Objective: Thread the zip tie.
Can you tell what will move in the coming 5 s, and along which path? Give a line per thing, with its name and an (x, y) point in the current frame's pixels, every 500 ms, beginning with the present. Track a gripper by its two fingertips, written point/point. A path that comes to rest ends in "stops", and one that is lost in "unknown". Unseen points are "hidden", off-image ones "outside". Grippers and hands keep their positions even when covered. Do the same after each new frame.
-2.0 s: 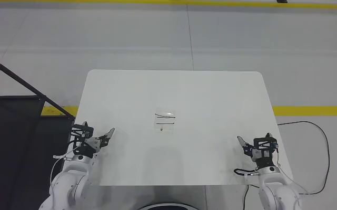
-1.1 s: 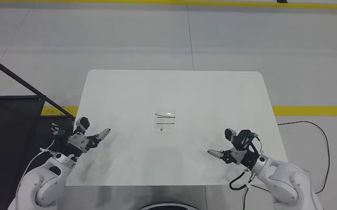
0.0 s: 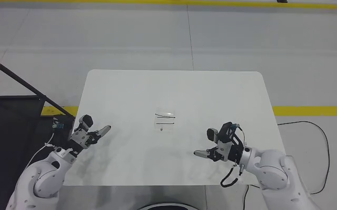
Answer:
robot's left gripper: (88, 116)/(111, 128) (89, 115)/(112, 126) (88, 115)/(109, 125) (92, 115)/(111, 126) (101, 117)/(117, 132) (105, 119)/(120, 134) (107, 119)/(120, 131) stops
robot's right gripper: (194, 154)/(209, 131) (191, 154)/(205, 132) (187, 154)/(200, 132) (185, 148)/(197, 129) (176, 126)/(191, 120) (175, 125)/(190, 121) (171, 115)/(187, 118) (169, 115)/(184, 117) (170, 115)/(187, 118) (171, 114)/(182, 117) (172, 115)/(178, 117)

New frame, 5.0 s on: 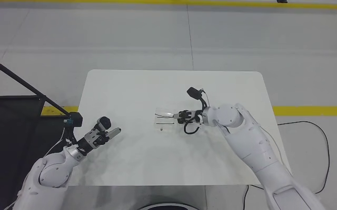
black zip tie: (166, 117) (166, 117) (166, 117) (170, 113) (171, 124) (173, 138) (173, 142) (170, 140) (165, 136) (163, 135) (161, 136)
robot's left gripper: (107, 119)/(120, 131) (107, 119)/(120, 131) (107, 119)/(120, 131) (107, 119)/(120, 131) (107, 119)/(120, 131) (117, 124)/(124, 150) (116, 123)/(121, 151) (119, 119)/(125, 149) (148, 116)/(148, 153) (152, 118)/(151, 156) (160, 123)/(159, 146)
robot's right gripper: (172, 115)/(178, 117) (172, 116)/(176, 117) (173, 116)/(174, 116) (176, 112)/(176, 113) (181, 117)/(181, 117) (180, 137)/(180, 136) (179, 140)/(179, 140) (177, 138)/(177, 138) (171, 132)/(171, 132) (170, 132)/(170, 131) (167, 133)/(167, 133)

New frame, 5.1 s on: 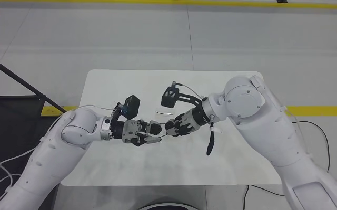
black zip tie: (161, 136) (160, 137) (159, 139) (156, 130) (154, 119) (152, 108) (153, 104) (155, 104) stops
robot's left gripper: (162, 127)/(161, 143) (166, 132)/(165, 142) (166, 135)/(166, 138) (162, 126)/(162, 126) (158, 113)/(158, 114) (156, 105)/(156, 105) (153, 97)/(153, 97) (158, 98)/(158, 98) stops
robot's right gripper: (167, 133)/(167, 133) (166, 133)/(166, 133) (166, 134)/(166, 134) (166, 138)/(174, 119) (166, 124)/(179, 102) (164, 126)/(174, 103) (164, 125)/(171, 103) (154, 127)/(161, 107) (152, 121)/(156, 110) (152, 117)/(154, 112) (153, 114)/(153, 114)

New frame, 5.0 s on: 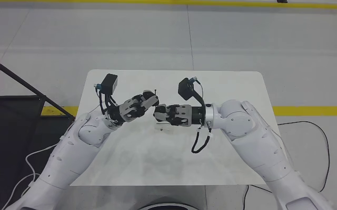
black zip tie: (155, 102) (155, 104) (155, 104) (152, 105) (144, 106) (142, 106) (143, 107) (136, 104) stops
robot's left gripper: (158, 95)/(158, 96) (158, 93)/(158, 98) (158, 95)/(158, 96) (155, 93)/(155, 94) (144, 95)/(144, 95) (143, 95)/(143, 95) (144, 94)/(144, 95) (136, 94)/(136, 95) stops
robot's right gripper: (153, 114)/(153, 114) (153, 116)/(153, 115) (153, 116)/(153, 116) (154, 117)/(157, 109) (166, 128)/(181, 116) (166, 128)/(181, 116) (163, 128)/(186, 121) (167, 124)/(181, 122) (171, 122)/(177, 122) (171, 122)/(175, 121) (173, 119)/(173, 119)

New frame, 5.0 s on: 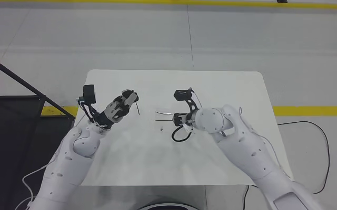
black zip tie: (136, 103) (150, 103) (153, 105) (151, 103) (145, 106) (149, 109) (152, 113) (154, 115) (156, 116) stops
black zip tie: (165, 120) (175, 125) (179, 133) (179, 127) (180, 117) (178, 117) (175, 118) (172, 119) (170, 117) stops
robot's left gripper: (136, 92)/(136, 92) (150, 93)/(150, 94) (154, 95)/(154, 96) (150, 93)/(150, 93) (143, 97)/(143, 97) (148, 99)/(148, 99) (149, 107)/(149, 107) (153, 107)/(153, 108) (157, 109)/(157, 109) stops
robot's right gripper: (173, 119)/(173, 119) (185, 126)/(185, 126) (189, 133)/(189, 133) (189, 128)/(189, 128) (190, 120)/(190, 120) (188, 121)/(188, 121) (187, 123)/(187, 123) (184, 123)/(184, 123) (181, 119)/(181, 119) stops

